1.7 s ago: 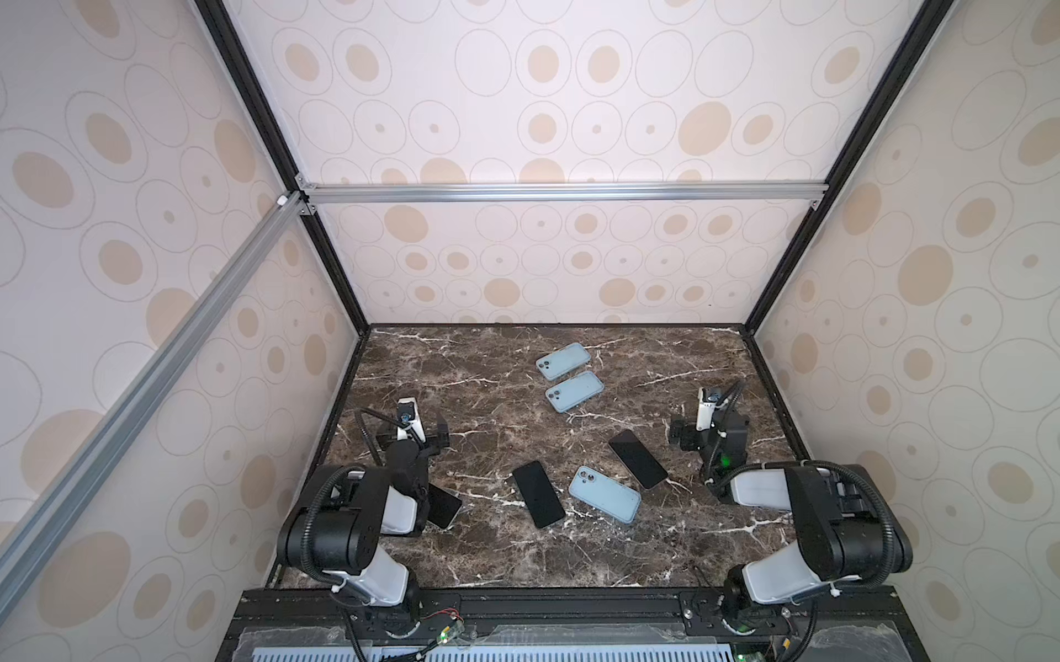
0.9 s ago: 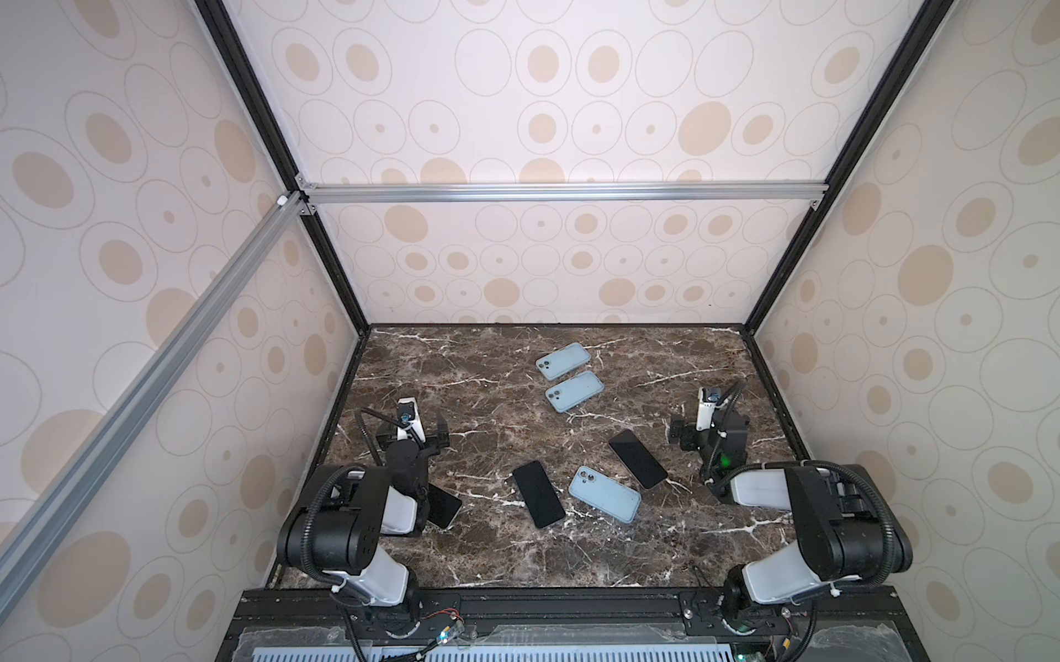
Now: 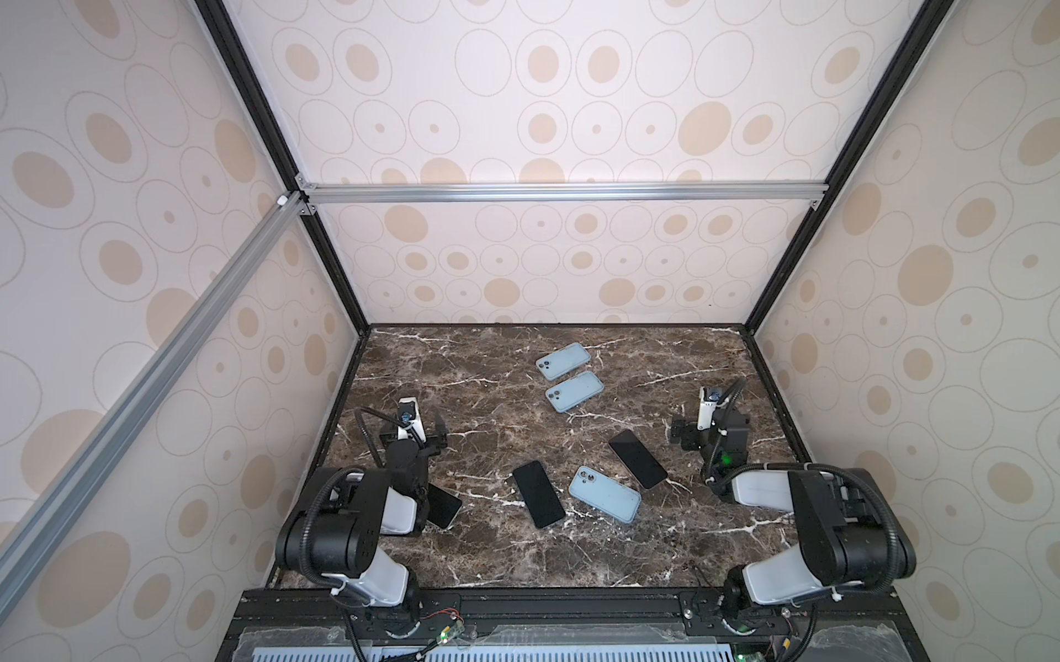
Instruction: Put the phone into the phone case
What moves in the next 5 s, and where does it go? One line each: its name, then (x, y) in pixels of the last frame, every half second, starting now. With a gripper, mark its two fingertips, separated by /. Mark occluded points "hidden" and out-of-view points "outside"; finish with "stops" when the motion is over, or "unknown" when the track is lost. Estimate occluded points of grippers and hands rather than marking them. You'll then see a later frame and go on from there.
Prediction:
robot's left gripper: (396, 414)/(434, 411) (412, 338)/(454, 346) (502, 424)/(524, 458) (526, 431)/(544, 466) (524, 424)/(546, 459) (525, 427)/(546, 464) stops
robot's right gripper: (675, 414)/(715, 414) (671, 374)/(710, 371) (647, 432)/(684, 422) (642, 457)/(681, 451) (639, 462)/(676, 456) (629, 467)/(666, 463) (621, 472)/(656, 464) stops

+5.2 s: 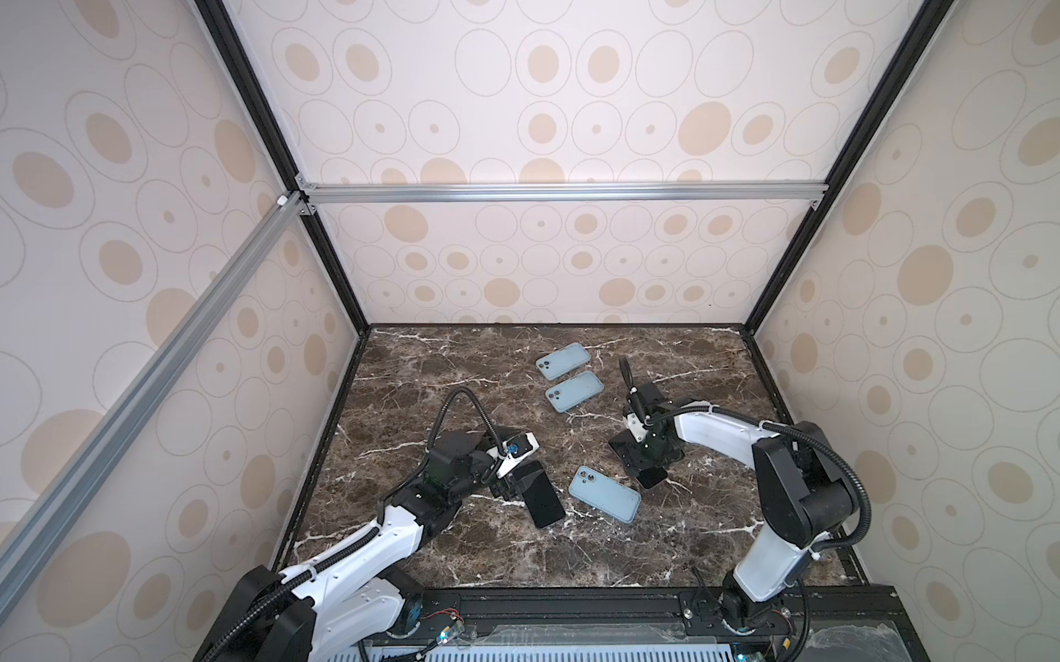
black smartphone: (638, 458) (635, 460) (634, 460) (634, 452) (628, 428) (616, 423) (608, 421) (598, 408) (567, 386) (543, 369) (546, 362)
robot's left gripper: (523, 433)/(541, 471) (523, 433)/(542, 471) (520, 430)/(540, 467) (520, 400)/(548, 432) (546, 374)/(574, 386) (573, 392)/(593, 395) (588, 404)/(596, 405) (589, 402)/(591, 402) (536, 360)/(538, 360) (515, 366)/(517, 367) (511, 363)/(513, 365)
robot's right gripper: (624, 470)/(655, 459) (623, 471)/(648, 461) (623, 471)/(647, 460) (623, 462)/(648, 451) (621, 443)/(645, 431) (608, 437)/(629, 420) (598, 441)/(618, 421) (592, 440)/(617, 415) (590, 369)/(620, 348) (587, 360)/(603, 345) (584, 350)/(598, 334)

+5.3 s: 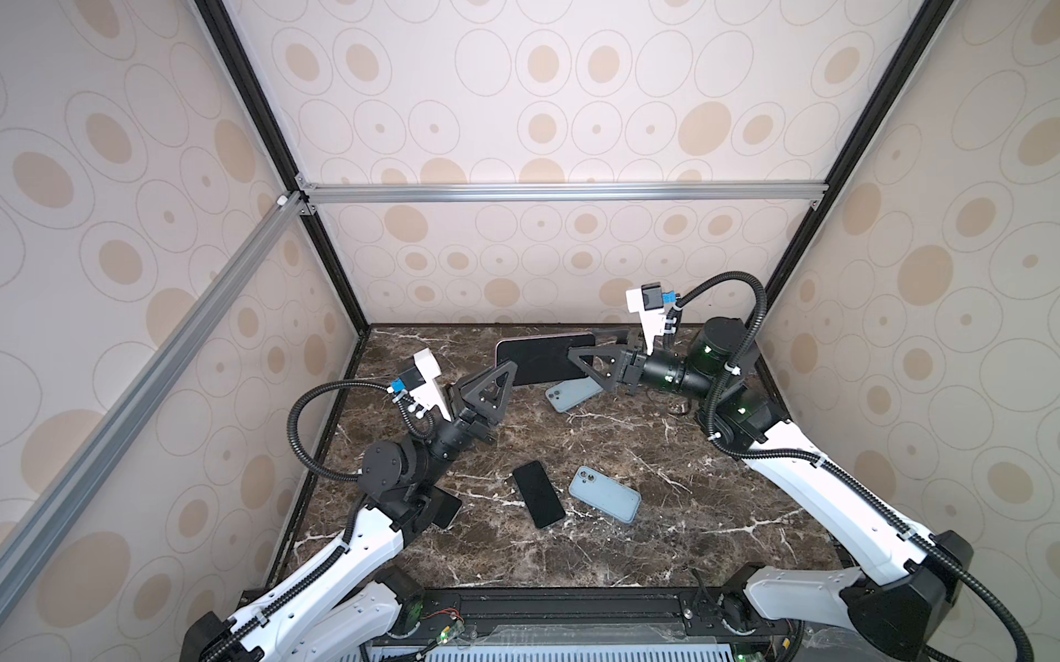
black smartphone: (547, 359) (543, 358) (550, 360) (595, 382) (624, 425) (643, 483) (647, 503) (642, 497) (642, 491) (643, 485) (634, 480)
robot's left gripper: (512, 360)/(513, 362) (510, 359)/(511, 361) (500, 351)/(506, 356) (471, 360)/(495, 364) (506, 409)/(529, 413) (528, 426)/(549, 434) (547, 430)/(565, 438) (557, 444)/(572, 452) (559, 454)/(573, 461) (563, 459)/(578, 467) (567, 468)/(580, 474)
robot's right gripper: (576, 357)/(581, 340) (572, 356)/(570, 350) (573, 356)/(572, 354) (615, 363)/(616, 362) (652, 441)/(654, 441) (658, 495)/(660, 496) (657, 500)/(660, 501) (641, 489)/(643, 490) (640, 485)/(643, 487) (648, 477)/(650, 479) (641, 466)/(643, 467)

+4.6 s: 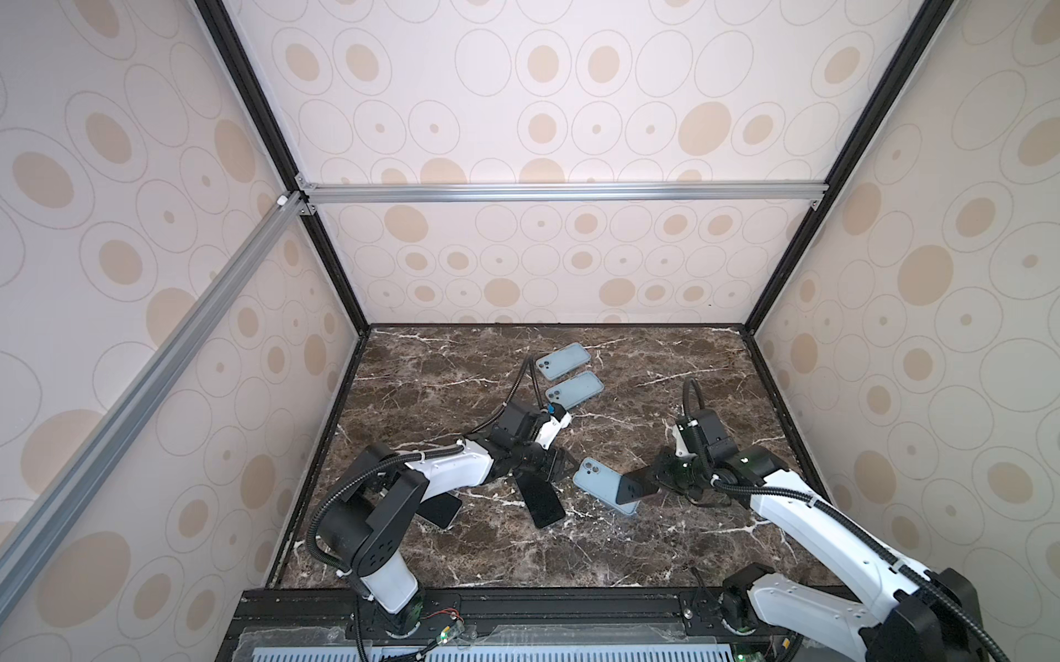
black smartphone: (643, 482) (632, 480) (628, 483) (638, 485) (639, 488) (641, 486) (642, 483) (637, 484) (629, 487) (620, 485) (614, 483)
robot's left gripper: (564, 460)/(579, 468) (566, 468)/(580, 475) (567, 472)/(578, 477) (570, 490)/(579, 494) (579, 456)/(591, 461) (570, 464)/(575, 466) (569, 481)/(572, 482) (575, 490)/(578, 491) (574, 494)/(579, 495) (585, 500)/(589, 501) (577, 488)/(584, 489)

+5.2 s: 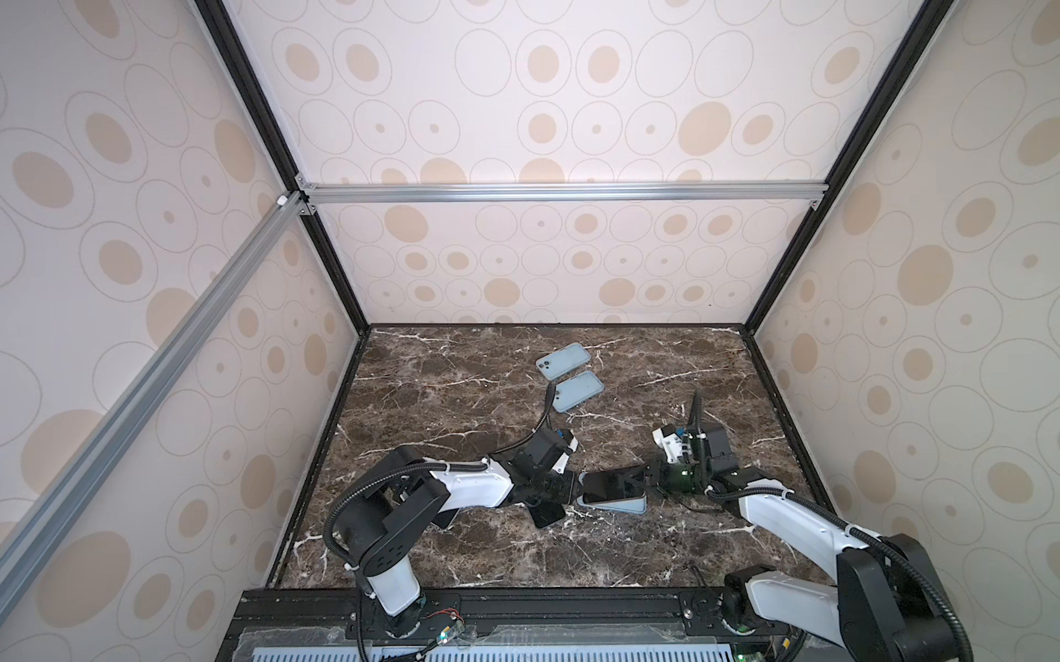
robot's right gripper: (626, 479)/(628, 480) (623, 480)/(624, 482) (621, 480)/(622, 481) (621, 477)/(624, 479) (624, 476)/(630, 479) (625, 475)/(628, 478) (625, 481)/(631, 485) (635, 488)/(649, 494) (636, 484)/(655, 492) (642, 486)/(662, 493) (645, 499)/(656, 503)

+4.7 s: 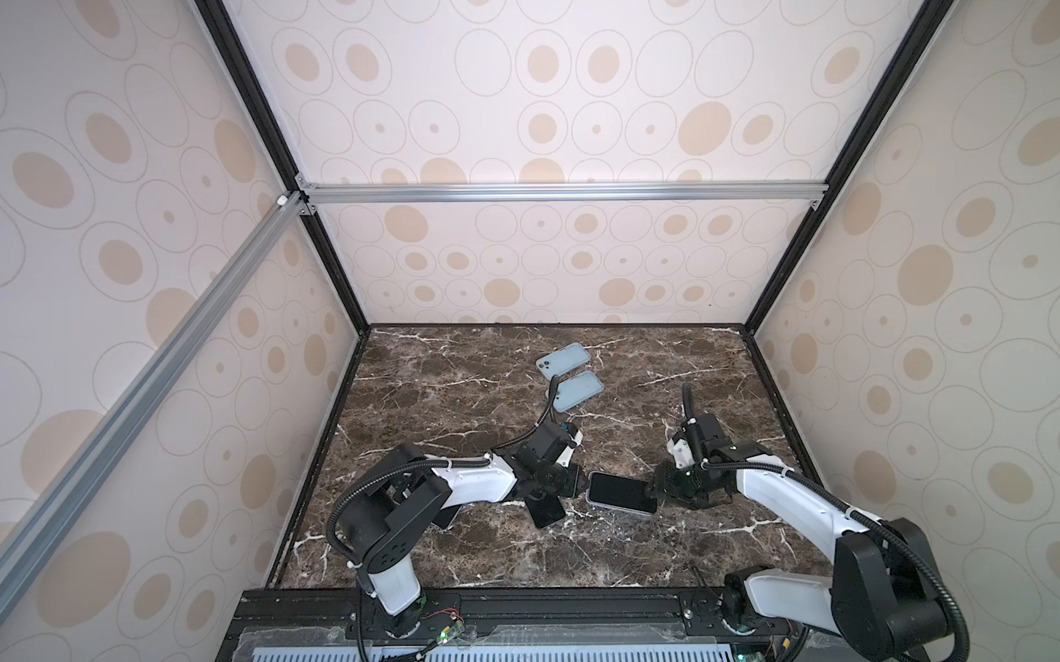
black smartphone: (623, 493) (618, 492) (611, 490) (604, 488) stops
light blue phone case: (621, 495) (618, 494) (611, 493) (604, 491) stops
robot's right gripper: (644, 491)/(662, 498) (644, 501)/(651, 504) (643, 501)/(646, 502) (632, 496)/(635, 496) (633, 495)/(640, 497) (638, 499)/(647, 502) (631, 501)/(636, 502) (629, 503)/(633, 504) (625, 504)/(629, 505) (626, 505)/(629, 505) (629, 496)/(637, 497)

